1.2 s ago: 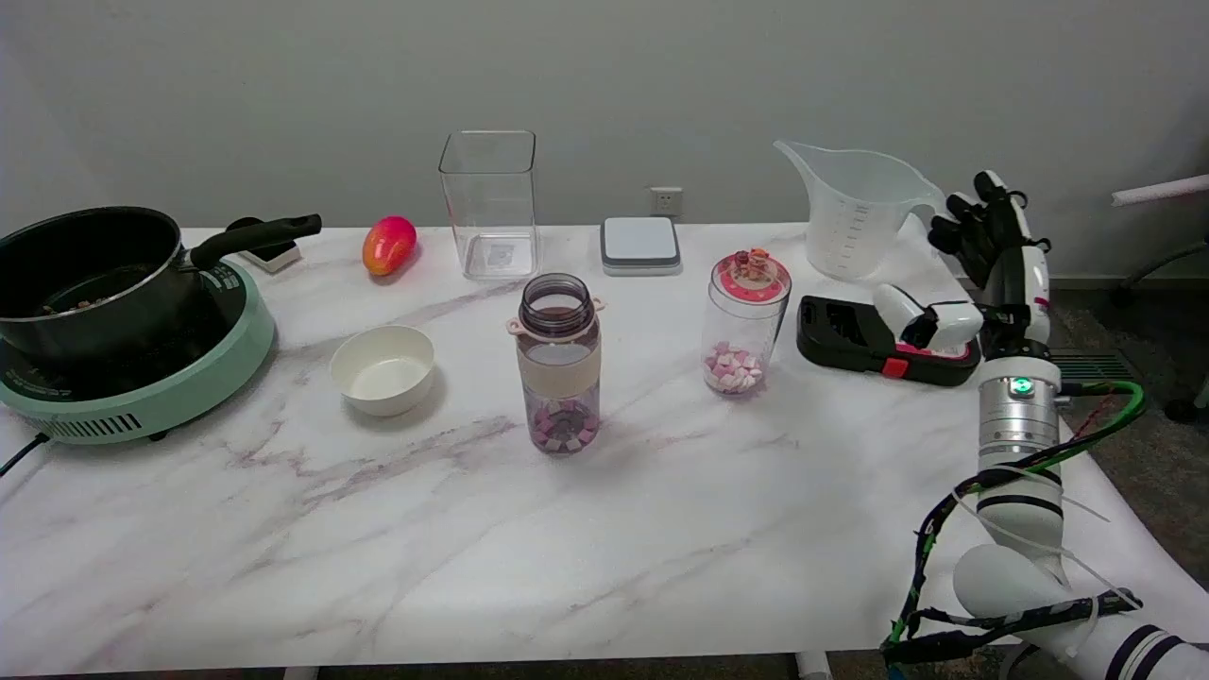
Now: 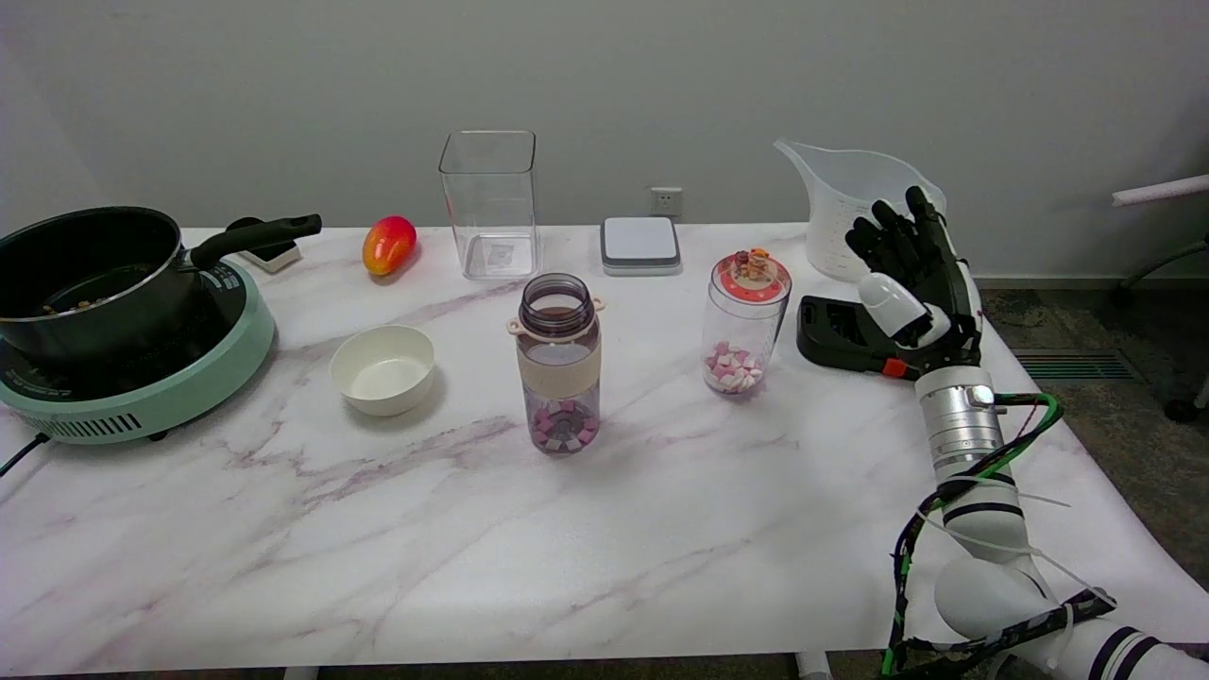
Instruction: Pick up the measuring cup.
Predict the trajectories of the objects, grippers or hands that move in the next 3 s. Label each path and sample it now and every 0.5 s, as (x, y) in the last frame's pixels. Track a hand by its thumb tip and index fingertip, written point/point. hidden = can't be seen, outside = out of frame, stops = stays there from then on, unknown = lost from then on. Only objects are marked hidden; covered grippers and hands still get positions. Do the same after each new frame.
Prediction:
five-fingered robot hand: (869, 281)/(914, 191) (844, 311)/(872, 192) (822, 348)/(824, 195) (777, 361)/(794, 218) (735, 357)/(767, 225) (703, 333)/(729, 246) (699, 325)/(722, 252)

